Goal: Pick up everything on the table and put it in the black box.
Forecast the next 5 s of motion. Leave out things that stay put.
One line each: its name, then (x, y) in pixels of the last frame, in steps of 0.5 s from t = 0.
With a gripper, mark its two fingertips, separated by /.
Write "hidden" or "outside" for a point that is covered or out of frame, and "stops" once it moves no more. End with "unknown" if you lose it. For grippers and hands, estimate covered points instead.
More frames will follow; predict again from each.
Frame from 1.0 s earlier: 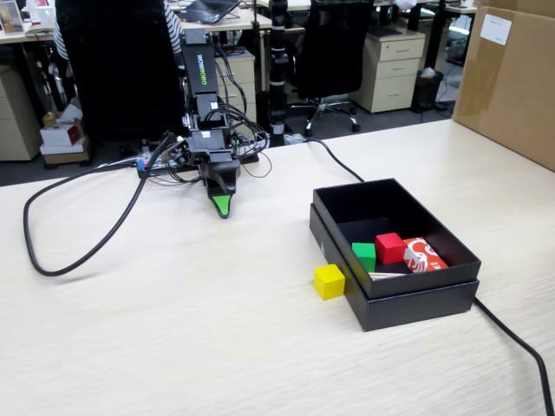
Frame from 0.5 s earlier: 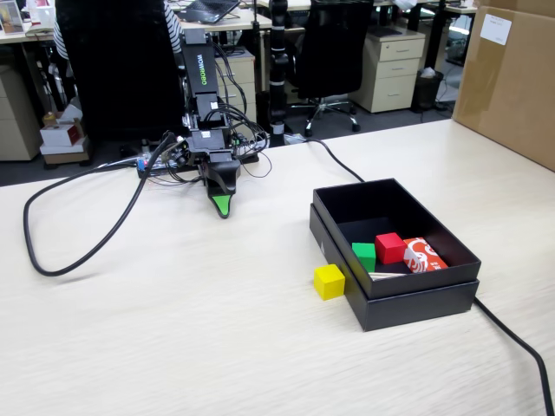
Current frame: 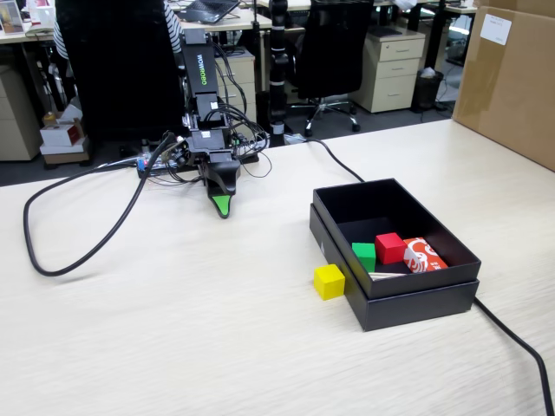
yellow cube: (330, 282) (330, 282) (330, 282) (330, 282) (330, 282) (329, 280) (327, 232) (329, 153) (354, 207) (358, 232) (362, 233)
black robot gripper: (224, 217)/(231, 192) (223, 213)/(231, 200) (240, 187)/(252, 172) (286, 204)/(302, 191) (311, 250)/(327, 251) (321, 278)/(334, 287) (321, 239)/(331, 243) (322, 162)/(336, 160) (347, 212)/(365, 218) (352, 229)/(376, 231) (342, 194)/(381, 179)

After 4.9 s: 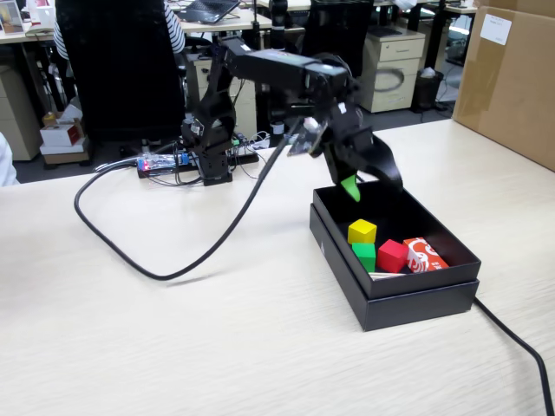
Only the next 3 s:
black robot gripper: (358, 202)/(401, 191) (276, 162)/(300, 133) (237, 192)/(248, 181) (222, 208)/(228, 198) (223, 215)/(229, 194) stops

